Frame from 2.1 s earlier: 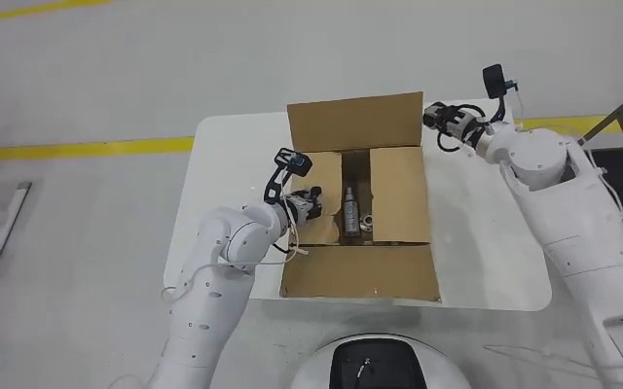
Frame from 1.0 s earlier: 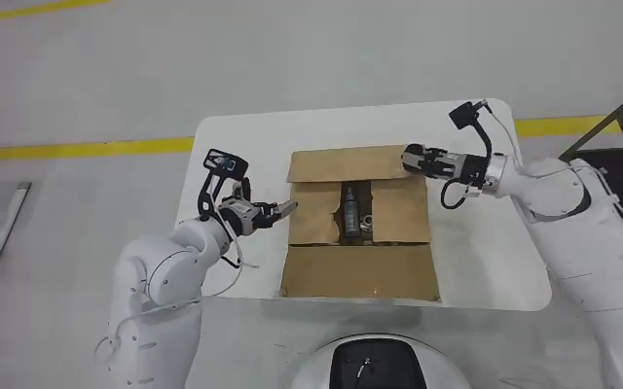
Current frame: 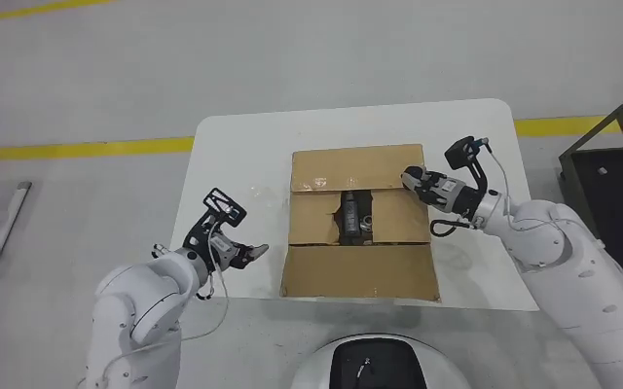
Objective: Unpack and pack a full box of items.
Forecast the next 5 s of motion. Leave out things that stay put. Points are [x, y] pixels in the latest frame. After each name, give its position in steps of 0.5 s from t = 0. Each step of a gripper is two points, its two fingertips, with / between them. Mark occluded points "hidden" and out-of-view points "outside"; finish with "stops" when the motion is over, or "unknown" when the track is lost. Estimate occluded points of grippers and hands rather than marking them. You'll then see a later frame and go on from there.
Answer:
clear tape strip: [265, 195] [267, 196] [275, 207] [275, 207] [275, 207] [275, 207] [275, 207] [277, 203] [278, 199] [287, 194] [308, 189]
robot's left gripper: [221, 211]/[270, 251] [261, 238]/[299, 290] [264, 210]/[308, 260] [263, 189]/[312, 226] [257, 186]/[306, 214] [252, 187]/[301, 215] [232, 207]/[281, 234] [258, 201]/[303, 227] [237, 182]/[290, 200] [235, 167]/[292, 188] [254, 150]/[312, 179]
robot's right gripper: [401, 176]/[401, 175] [399, 176]/[399, 176] [398, 180]/[398, 180] [424, 136]/[424, 136] [388, 164]/[388, 164] [376, 170]/[376, 169] stops

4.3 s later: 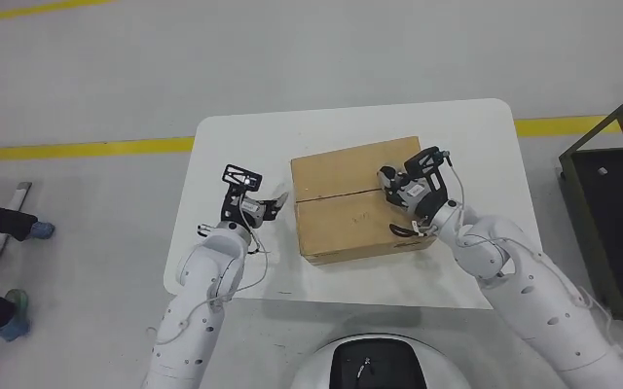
clear tape strip: [278, 196] [299, 191] [320, 185] [338, 183] [350, 186] [359, 188] stops
robot's left gripper: [236, 177]/[290, 197] [245, 154]/[304, 180] [272, 143]/[328, 179] [291, 142]/[342, 182] [330, 140]/[376, 187] [357, 131]/[400, 182] [341, 120]/[392, 167] [225, 155]/[288, 173] [174, 193]/[239, 194] stops
robot's right gripper: [378, 173]/[378, 173] [379, 171]/[380, 171] [381, 168]/[381, 168] [464, 134]/[464, 134] [476, 124]/[476, 124] [512, 116]/[512, 116] [504, 126]/[504, 126] [395, 160]/[395, 160] [307, 194]/[308, 194] [318, 188]/[318, 188] [349, 180]/[349, 180]

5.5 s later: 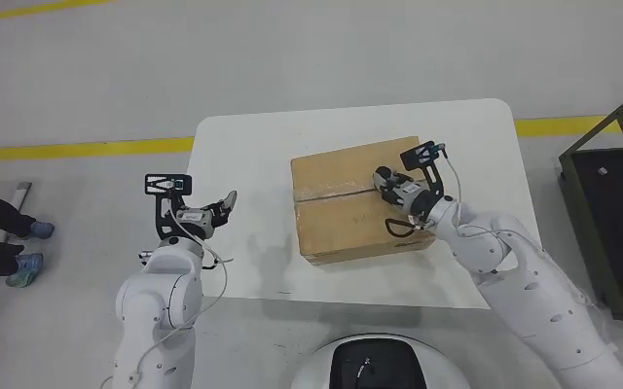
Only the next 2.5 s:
robot's right gripper: [373, 175]/[374, 175] [403, 168]/[403, 168] [468, 161]/[468, 161] [427, 195]/[427, 195] [523, 142]/[523, 142] [500, 155]/[557, 144]

